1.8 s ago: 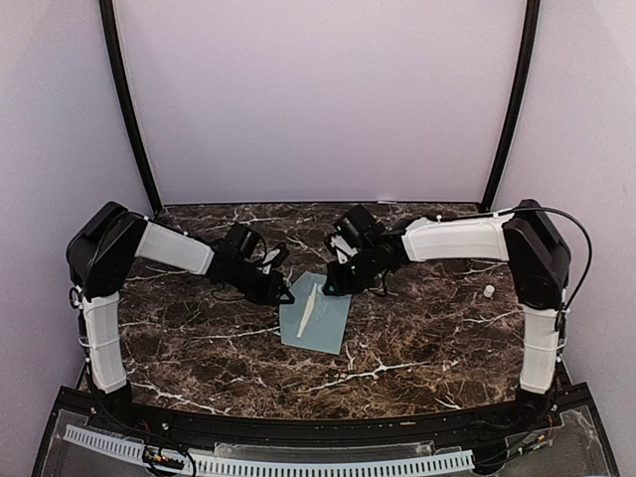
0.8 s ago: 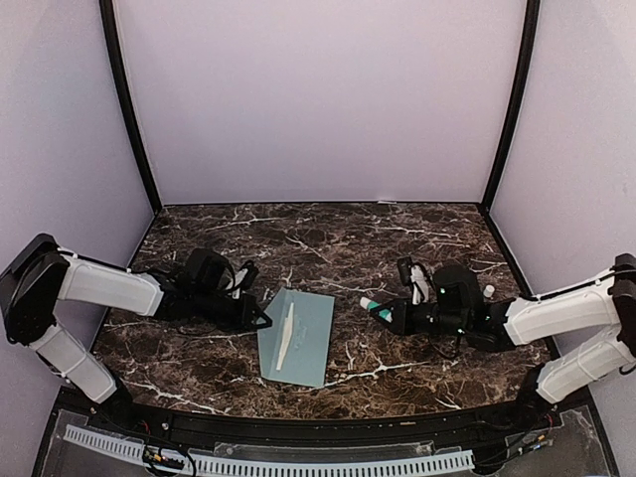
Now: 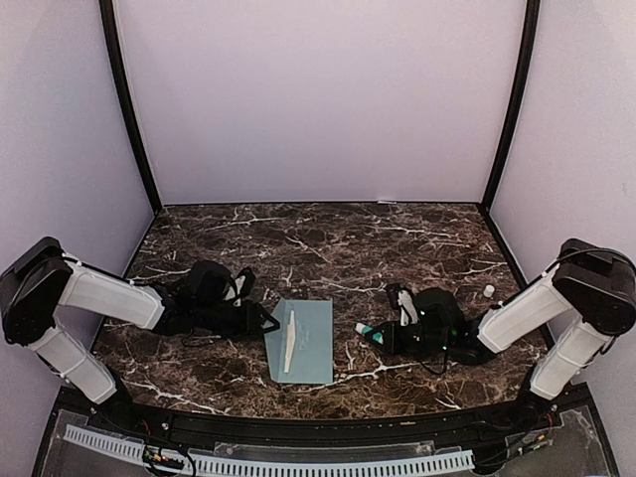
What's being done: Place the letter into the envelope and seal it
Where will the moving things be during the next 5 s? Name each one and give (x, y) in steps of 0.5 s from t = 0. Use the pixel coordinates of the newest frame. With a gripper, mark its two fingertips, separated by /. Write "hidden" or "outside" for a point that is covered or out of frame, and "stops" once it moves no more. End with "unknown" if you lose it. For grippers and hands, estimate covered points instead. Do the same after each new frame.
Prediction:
green and white glue stick: (373, 335) (371, 343) (364, 348) (360, 351) (361, 351) (361, 351) (360, 351) (360, 351) (360, 351) (361, 350) (365, 348)
robot's left gripper: (267, 329)/(278, 325) (267, 329)/(279, 325) (275, 331)/(287, 328) (292, 335)/(304, 332) (299, 339)/(302, 338) (295, 344)/(296, 343) (294, 343)/(295, 343) (295, 344)/(295, 344) (297, 362)/(297, 362) stops
robot's right gripper: (366, 335)/(372, 335) (365, 335)/(378, 334) (369, 324)/(387, 322) (351, 331)/(360, 329) (333, 330)/(336, 330) (311, 333)/(312, 333) (300, 340)/(301, 340) (300, 339)/(300, 339) (301, 333)/(301, 333) (304, 332)/(304, 332) (307, 338)/(307, 338)

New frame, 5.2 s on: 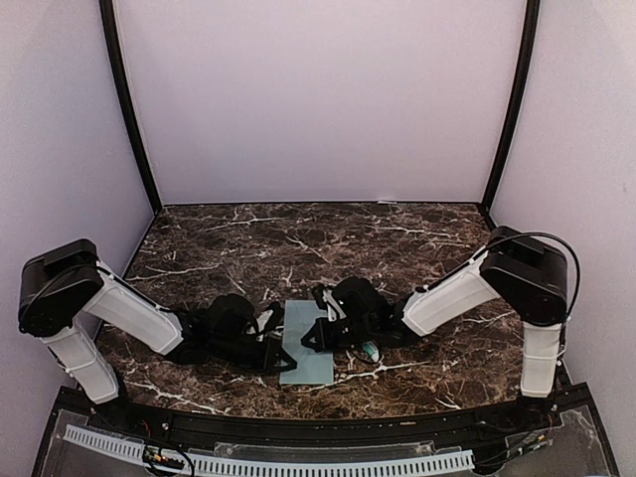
robot's right gripper: (304, 343)/(304, 343) (300, 353)/(301, 353) (302, 343)/(303, 343) (300, 325)/(300, 325) (299, 319)/(299, 319) (307, 330)/(308, 330) (307, 340)/(307, 340) (298, 355)/(299, 355) (305, 351)/(305, 351) (309, 341)/(310, 341) (303, 324)/(304, 325)

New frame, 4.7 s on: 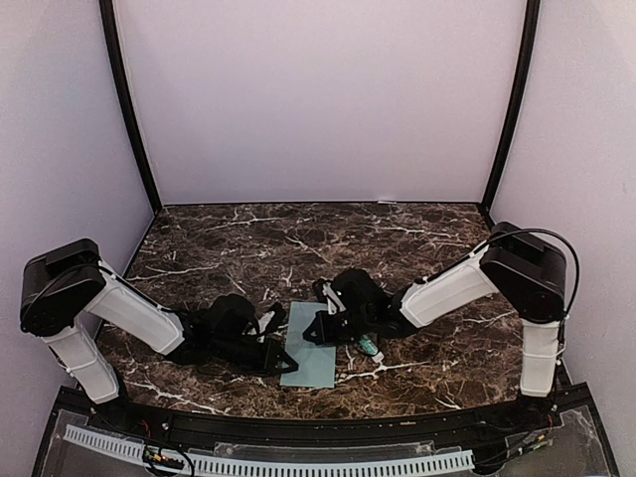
robot's left gripper: (296, 368)/(296, 368) (295, 368)/(296, 368) (296, 368)/(296, 368) (296, 368)/(296, 368) (296, 368)/(296, 368) (296, 368)/(296, 368) (277, 321)/(293, 322) (232, 252)/(253, 250) (222, 243)/(241, 242) (222, 254)/(241, 255) (222, 254)/(241, 255)
robot's right gripper: (307, 335)/(307, 335) (301, 322)/(302, 322) (309, 325)/(310, 325) (314, 338)/(315, 338) (312, 343)/(312, 343) (305, 356)/(305, 356) (313, 328)/(326, 327) (367, 325)/(390, 320) (371, 355)/(389, 348) (363, 357)/(377, 351) (368, 353)/(376, 350)

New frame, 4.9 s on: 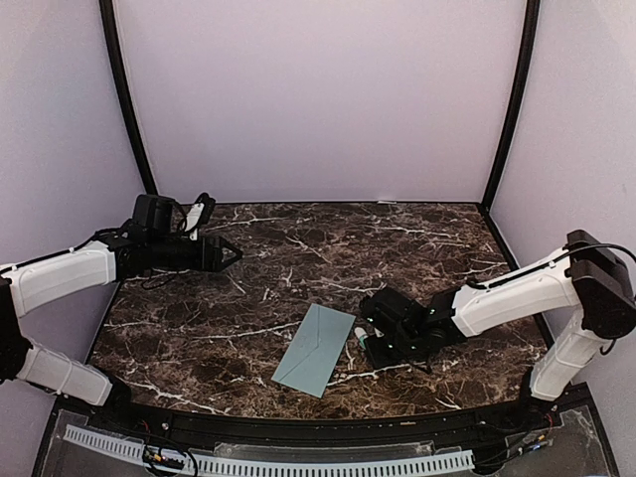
green and white glue stick: (368, 346) (358, 312) (349, 279) (336, 259) (330, 258) (329, 260) (327, 263) (326, 264) (326, 267) (325, 270) (315, 266)
robot's left gripper: (222, 254)/(241, 255) (221, 259)/(236, 257) (274, 274)/(283, 272) (324, 264)/(331, 264) (327, 259)/(334, 258) (331, 255)/(336, 253) (334, 256)/(337, 255) (334, 256)/(336, 255) (334, 257)/(334, 258) (335, 260)/(334, 261) (323, 258)/(326, 260)
robot's right gripper: (368, 353)/(377, 350) (368, 352)/(376, 349) (350, 302)/(358, 301) (335, 269)/(339, 268) (332, 277)/(334, 274) (333, 277)/(335, 275) (330, 282)/(332, 279) (332, 283)/(336, 277) (330, 305)/(328, 299) (329, 304)/(326, 300) (319, 295)/(321, 292)

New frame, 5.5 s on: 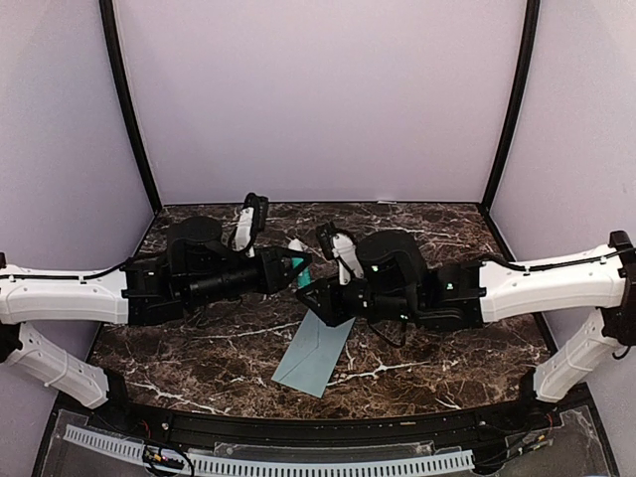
green and white glue stick: (301, 270) (296, 268) (291, 266) (290, 269) (289, 273) (290, 276) (291, 280) (292, 283) (287, 278) stops
robot's left gripper: (304, 260)/(311, 260) (308, 268)/(314, 267) (297, 256)/(299, 256) (299, 260)/(297, 263) (300, 261)/(297, 264) (300, 262)/(300, 264) (293, 265)/(298, 264) (294, 274)/(298, 272) (293, 264)/(293, 265) stops
robot's right gripper: (300, 291)/(308, 288) (302, 293)/(323, 287) (320, 300)/(332, 289) (301, 306)/(299, 297) (295, 306)/(294, 303) (298, 299)/(299, 296) (292, 293)/(300, 290) (298, 285)/(319, 278) (302, 293)/(309, 282) (290, 312)/(290, 302) (288, 306)/(289, 302)

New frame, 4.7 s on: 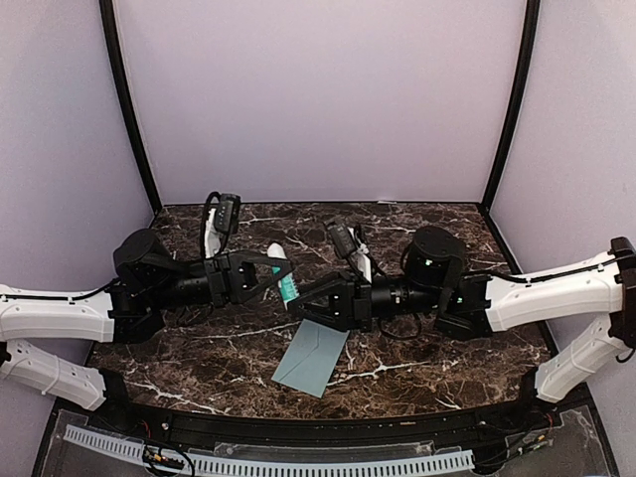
green and white glue stick: (284, 277) (286, 272) (294, 268) (294, 271) (289, 265) (283, 270) (284, 272) (289, 272) (295, 274) (300, 281) (287, 264)
robot's left gripper: (292, 264)/(290, 266) (296, 263)/(295, 264) (297, 259)/(303, 258) (300, 269)/(306, 267) (291, 254)/(295, 253) (290, 256)/(288, 259) (292, 258)/(288, 262) (293, 260)/(290, 263) (301, 262)/(307, 263) (301, 272)/(308, 271) (290, 249)/(293, 249)
robot's right gripper: (288, 308)/(288, 302) (290, 300)/(292, 296) (293, 287)/(301, 283) (296, 293)/(309, 287) (314, 275)/(340, 262) (304, 302)/(305, 283) (287, 313)/(286, 301) (285, 305)/(286, 300) (295, 294)/(302, 291) (297, 296)/(311, 291) (324, 284)/(329, 267)

